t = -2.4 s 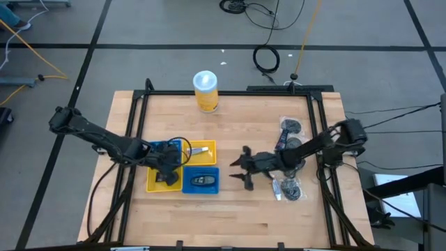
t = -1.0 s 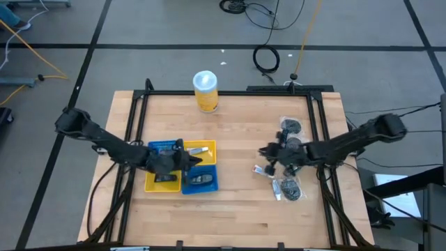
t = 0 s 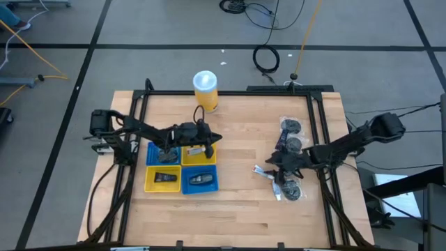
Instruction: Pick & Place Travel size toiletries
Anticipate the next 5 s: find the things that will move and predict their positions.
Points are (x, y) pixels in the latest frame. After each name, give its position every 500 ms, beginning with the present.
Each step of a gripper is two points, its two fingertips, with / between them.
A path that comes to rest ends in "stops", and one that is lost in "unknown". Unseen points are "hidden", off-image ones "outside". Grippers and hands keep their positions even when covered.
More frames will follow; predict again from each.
white toothpaste tube: (263, 172) (261, 176) (259, 167) (256, 169) (241, 156) (231, 148) (231, 147) (227, 147) (214, 148) (198, 149) (199, 153)
robot's left gripper: (222, 137)/(223, 137) (223, 139)/(223, 139) (223, 140)/(223, 141) (224, 143)/(224, 144) (227, 145)/(227, 155) (227, 146)/(228, 153) (228, 146)/(229, 148) (228, 147)/(228, 147) (207, 149)/(207, 149) (195, 149)/(195, 150) (198, 152)/(200, 156)
robot's right gripper: (263, 172)/(265, 163) (260, 174)/(261, 168) (261, 173)/(263, 164) (257, 171)/(258, 168) (239, 158)/(239, 155) (231, 149)/(232, 146) (230, 149)/(231, 146) (231, 150)/(232, 145) (238, 152)/(243, 141) stops

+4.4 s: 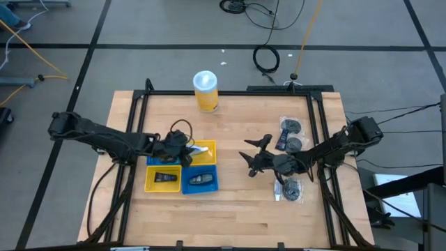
white toothpaste tube: (197, 149) (199, 152) (199, 157) (199, 161) stops
dark navy tube: (282, 141) (282, 141) (282, 141) (282, 141) hidden hidden (268, 145) (254, 150) (251, 152) (248, 153) (237, 155)
bagged steel scrubber: (293, 145) (293, 145) (293, 145) (293, 145) hidden hidden hidden (281, 142) stops
robot's left gripper: (194, 149)/(194, 149) (197, 153)/(200, 156) (192, 144)/(196, 152) (211, 143)/(213, 152) (217, 147)/(219, 155) (217, 147)/(219, 155) (218, 146)/(220, 154) (227, 143)/(228, 152) (246, 147)/(245, 163) (248, 152)/(248, 160) (240, 152)/(240, 158)
robot's right gripper: (239, 151)/(244, 140) (239, 151)/(244, 140) (239, 151)/(244, 140) (255, 134)/(263, 126) (284, 137)/(294, 132) (275, 140)/(285, 135) (262, 143)/(265, 140) (254, 150)/(254, 150) (249, 153)/(249, 152) (249, 154)/(249, 153) (248, 158)/(248, 154)

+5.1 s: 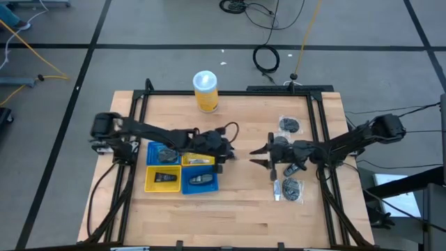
dark navy tube: (229, 155) (226, 152) (226, 152) (226, 152) (226, 152) (226, 152) (230, 149) (233, 147) (231, 145) (227, 143) (226, 153)
robot's left gripper: (235, 150)/(234, 157) (214, 154)/(214, 156) (223, 132)/(227, 141) (221, 135)/(226, 145) (223, 139)/(227, 146) (219, 139)/(222, 144) (226, 144)/(227, 146) (235, 135)/(237, 140) (235, 136)/(241, 147) (236, 138)/(238, 143) (232, 140)/(233, 147)

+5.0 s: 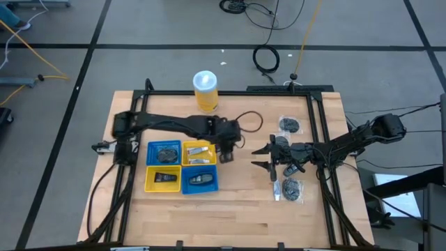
white toothpaste tube: (199, 161) hidden (199, 161) (196, 154) (195, 151) hidden hidden hidden (195, 151) stops
yellow bin: (199, 153) (199, 153) (199, 153) (194, 146) stops
robot's left gripper: (232, 140)/(233, 147) (213, 151)/(213, 155) (231, 148)/(227, 158) (230, 150)/(225, 158) (231, 152)/(227, 158) (233, 154)/(232, 156) (218, 159)/(217, 161) (169, 178)/(168, 181) (155, 177)/(155, 182) (175, 163)/(176, 176) (193, 163)/(194, 172)
robot's right gripper: (251, 161)/(251, 153) (251, 162)/(251, 154) (251, 161)/(251, 154) (251, 161)/(251, 153) (251, 161)/(251, 153) (251, 161)/(251, 153) (251, 161)/(251, 153) (251, 161)/(251, 154) (250, 160)/(251, 152) (240, 175)/(239, 167) (221, 191)/(220, 186)

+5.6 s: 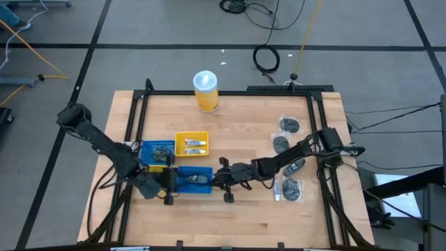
white toothpaste tube: (195, 151) (195, 152) (196, 152) (196, 154) (196, 159) (197, 164) stops
white toothpaste tube: (277, 190) (277, 190) (277, 190) (277, 190) hidden hidden hidden (277, 190) (277, 196) (281, 200) (286, 204)
yellow bin: (192, 144) (192, 144) (192, 145) (193, 147) (193, 151) (194, 155) stops
robot's left gripper: (191, 178)/(191, 184) (187, 164)/(188, 168) (191, 143)/(191, 144) (198, 156)/(198, 156) (200, 164)/(200, 164) (198, 153)/(198, 153) (196, 156)/(196, 156) stops
robot's right gripper: (208, 185)/(208, 184) (212, 157)/(212, 157) (216, 179)/(216, 179) (224, 195)/(224, 195) (227, 194)/(227, 194) (247, 175)/(247, 175) (272, 176)/(276, 172) (274, 182)/(281, 177) (276, 187)/(280, 184) (277, 186)/(277, 186) (271, 190)/(271, 190)

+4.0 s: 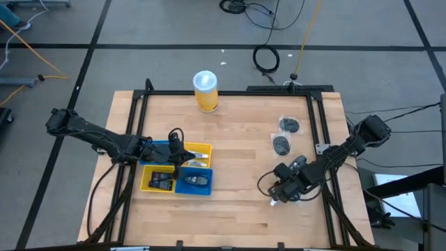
white toothpaste tube: (277, 196) (281, 200) (286, 204) (286, 205) (286, 206) (283, 206) (268, 199) (239, 180) (231, 179) stops
robot's left gripper: (196, 156)/(196, 156) (196, 156)/(196, 157) (196, 156)/(196, 157) (196, 156)/(196, 157) (196, 156)/(196, 157) (196, 156)/(196, 157) (196, 156)/(196, 157) (216, 166)/(216, 170) (228, 173)/(224, 187) (235, 180)/(230, 192) (233, 185)/(232, 187)
robot's right gripper: (276, 187)/(280, 184) (277, 186)/(277, 186) (271, 190)/(271, 190) (290, 198)/(291, 196) (282, 197)/(288, 191) (281, 199)/(282, 197) (267, 190)/(267, 190) (239, 171)/(239, 171) (232, 174)/(232, 174) stops

